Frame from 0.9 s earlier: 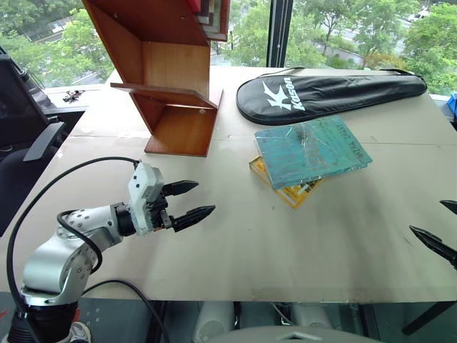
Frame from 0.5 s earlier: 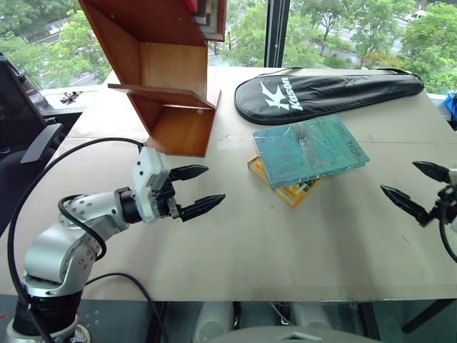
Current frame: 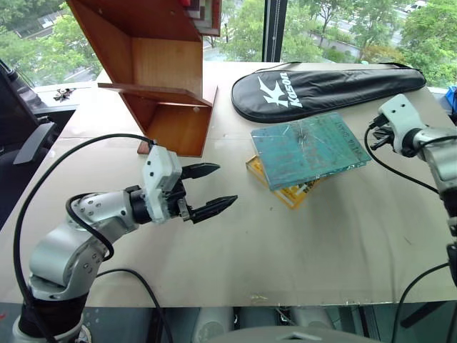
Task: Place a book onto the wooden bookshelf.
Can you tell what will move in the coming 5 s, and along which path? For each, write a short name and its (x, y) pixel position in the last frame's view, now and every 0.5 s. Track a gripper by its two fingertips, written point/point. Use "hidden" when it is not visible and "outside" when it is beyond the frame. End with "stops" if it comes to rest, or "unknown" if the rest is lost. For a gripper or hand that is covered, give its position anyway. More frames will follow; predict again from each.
teal book: (306, 149) (301, 149) (288, 156) (276, 162) (268, 169) (259, 173) (256, 178) (251, 178) (256, 124) (261, 70) (236, 24)
yellow book: (294, 166) (293, 166) (282, 170) (271, 174) (263, 177) (262, 178) (267, 177) (261, 176) (265, 175) stops
left gripper: (221, 166)/(238, 196) (214, 175)/(234, 205) (206, 181)/(225, 211) (198, 188)/(216, 217) (188, 195)/(206, 225) (185, 199)/(202, 234) (186, 212)/(206, 229) (226, 194)/(221, 206) (226, 154)/(220, 164) (226, 115)/(218, 122) (210, 44)/(205, 58)
right gripper: (373, 133)/(370, 147) (347, 134)/(346, 146) (338, 135)/(336, 143) (329, 135)/(327, 141) (316, 134)/(314, 139) (289, 147)/(288, 152) (321, 149)/(316, 162) (353, 176)/(347, 220) (358, 164)/(348, 206) (363, 153)/(348, 193) (370, 131)/(351, 172)

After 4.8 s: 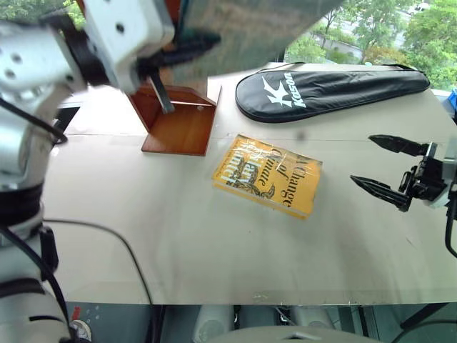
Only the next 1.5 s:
teal book: (251, 13) (214, 41) (176, 69) (163, 80)
left gripper: (221, 38)/(214, 49) (192, 52)/(192, 72) (163, 67)/(169, 94) (161, 76)/(171, 109)
right gripper: (368, 137)/(350, 177) (372, 123)/(352, 165) (375, 109)/(354, 153) (376, 102)/(355, 147)

